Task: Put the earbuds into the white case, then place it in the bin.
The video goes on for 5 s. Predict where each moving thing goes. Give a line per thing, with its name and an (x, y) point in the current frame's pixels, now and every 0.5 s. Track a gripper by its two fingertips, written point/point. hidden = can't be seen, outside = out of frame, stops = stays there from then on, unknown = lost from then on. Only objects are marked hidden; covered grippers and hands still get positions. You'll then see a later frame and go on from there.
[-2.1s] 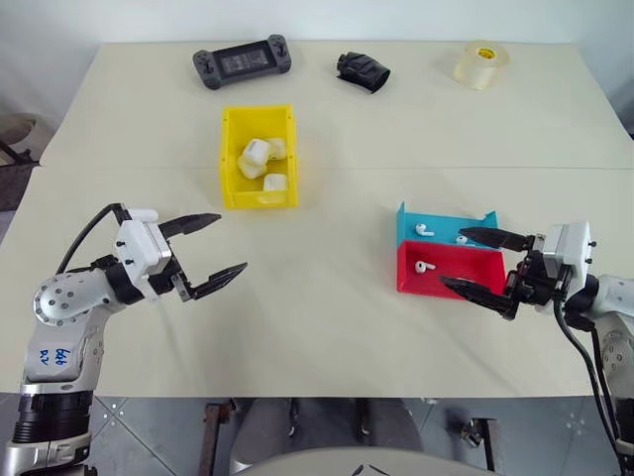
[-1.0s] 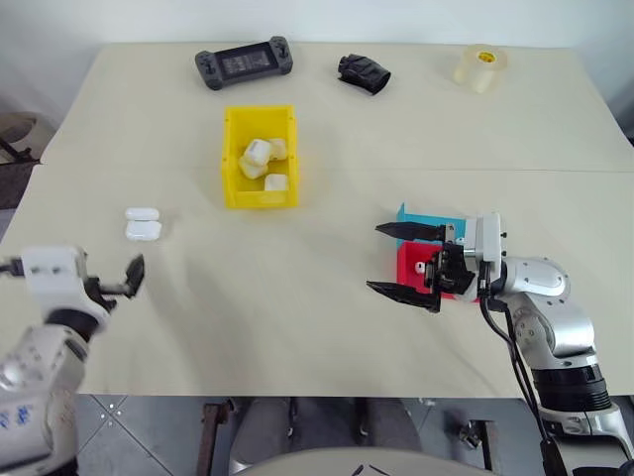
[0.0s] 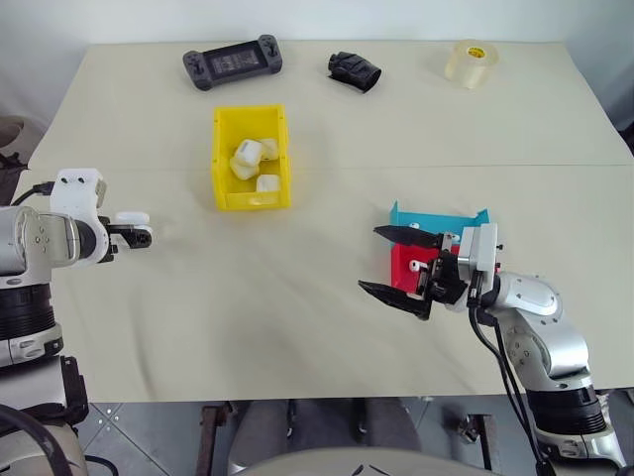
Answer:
white earbud charging case: (138, 227) (138, 227) (138, 227) (144, 225) (210, 240) (306, 268) (377, 283) (386, 268) (392, 272) (394, 277) (393, 279)
left gripper: (102, 234)/(151, 239) (107, 233)/(156, 237) (114, 231)/(157, 235) (127, 229)/(164, 234) (200, 234)/(229, 258) (306, 248)/(321, 297) (382, 256)/(390, 318) (389, 242)/(397, 300) (396, 247)/(403, 305) (398, 251)/(404, 310) (397, 252)/(403, 312)
right gripper: (373, 229)/(358, 282) (371, 230)/(353, 281) (368, 232)/(349, 282) (371, 230)/(352, 281) (399, 228)/(377, 279) (457, 238)/(429, 288) (545, 278)/(513, 326) (496, 269)/(476, 318) (468, 267)/(458, 314) (466, 267)/(461, 308) (462, 275)/(460, 299)

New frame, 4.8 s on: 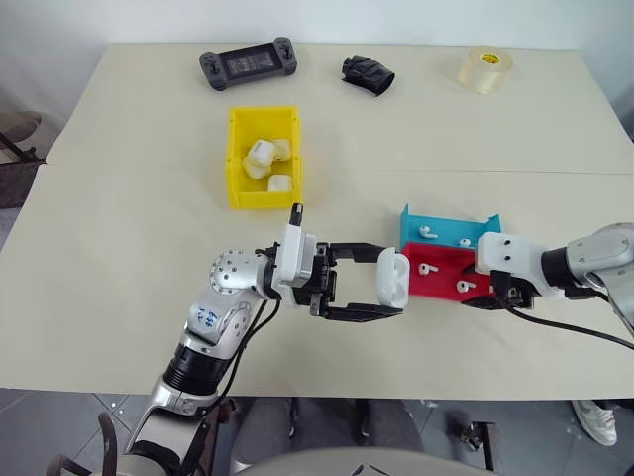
white earbud charging case: (393, 279) (393, 279) (392, 278) (373, 260) (374, 246) (374, 234) (375, 238) (372, 239) (370, 246) (371, 252) (368, 257)
white earbud: (463, 285) (463, 289) (454, 277) (437, 223) (410, 215) (389, 213) (394, 226) (390, 224) (385, 230) (384, 235) (379, 247)
left gripper: (397, 252)/(403, 311) (397, 252)/(403, 312) (396, 251)/(402, 311) (376, 236)/(386, 294) (376, 226)/(387, 282) (375, 218)/(387, 271) (377, 223)/(387, 275) (374, 224)/(384, 275) (372, 231)/(381, 281) (372, 236)/(381, 287) (371, 236)/(377, 295)
right gripper: (463, 271)/(461, 302) (461, 281)/(459, 295) (452, 268)/(449, 284) (436, 217)/(430, 233) (409, 207)/(400, 223) (389, 204)/(377, 220) (394, 216)/(382, 234) (389, 213)/(378, 233) (383, 219)/(374, 239) (381, 225)/(374, 245) (452, 225)/(429, 278)

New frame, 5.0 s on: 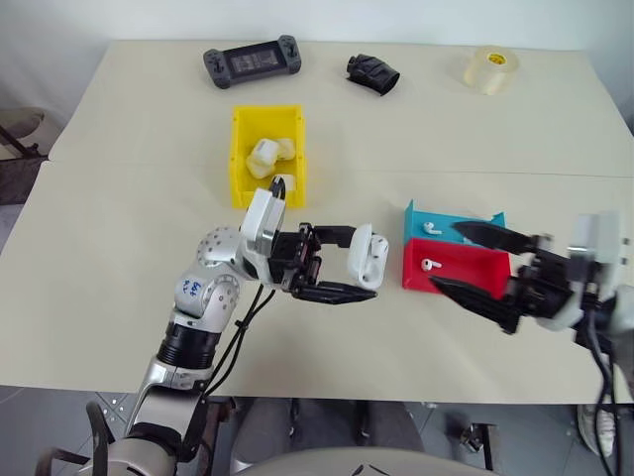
white earbud charging case: (368, 257) (386, 271) (378, 273) (369, 276) (365, 275) (366, 274) (368, 273) (368, 270) (368, 267) (374, 254) (381, 240)
white earbud: (379, 247) (396, 261) (387, 263) (377, 266) (373, 265) (374, 265) (375, 264) (375, 261) (375, 258) (382, 245) (389, 232)
white earbud: (427, 227) (427, 227) (427, 227) (427, 227) (426, 226) (425, 224) (424, 221) (425, 210) (427, 196) (431, 196) (414, 213)
left gripper: (371, 236)/(377, 295) (392, 247)/(393, 305) (382, 251)/(385, 306) (373, 255)/(377, 307) (368, 255)/(374, 306) (369, 254)/(375, 305) (371, 253)/(376, 303) (371, 250)/(377, 301) (371, 248)/(377, 299) (377, 237)/(385, 287) (384, 225)/(392, 273)
right gripper: (452, 225)/(429, 278) (575, 281)/(540, 316) (516, 243)/(489, 278) (456, 206)/(438, 239) (428, 200)/(417, 230) (425, 207)/(418, 228) (423, 214)/(420, 227) (425, 203)/(421, 216) (427, 190)/(422, 202) (433, 190)/(424, 199) (417, 207)/(405, 217)

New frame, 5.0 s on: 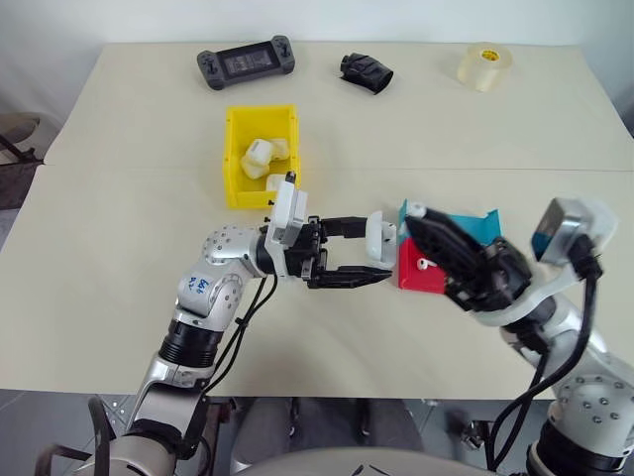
white earbud charging case: (381, 240) (387, 231) (385, 229) (372, 241) (359, 253) (351, 264) (352, 266) (331, 188) (259, 118) (259, 143) (262, 142)
white earbud: (389, 232) (394, 221) (392, 219) hidden hidden hidden hidden hidden hidden hidden hidden
white earbud: (414, 213) (401, 222) (398, 232) hidden hidden hidden hidden hidden hidden hidden hidden
left gripper: (384, 225)/(392, 273) (390, 217)/(399, 265) (388, 216)/(398, 262) (376, 226)/(382, 270) (364, 237)/(366, 277) (356, 246)/(355, 286) (358, 246)/(357, 286) (322, 173)/(343, 208) (245, 113)/(277, 127) (254, 129)/(290, 162) (234, 221)/(249, 272)
right gripper: (417, 207)/(405, 217) (404, 216)/(392, 227) (401, 226)/(389, 237) (397, 230)/(388, 239) (393, 233)/(387, 242) (372, 238)/(369, 244) (358, 250)/(356, 255) (430, 263)/(422, 276) (464, 222)/(431, 264) (464, 213)/(430, 255) (461, 217)/(431, 261)

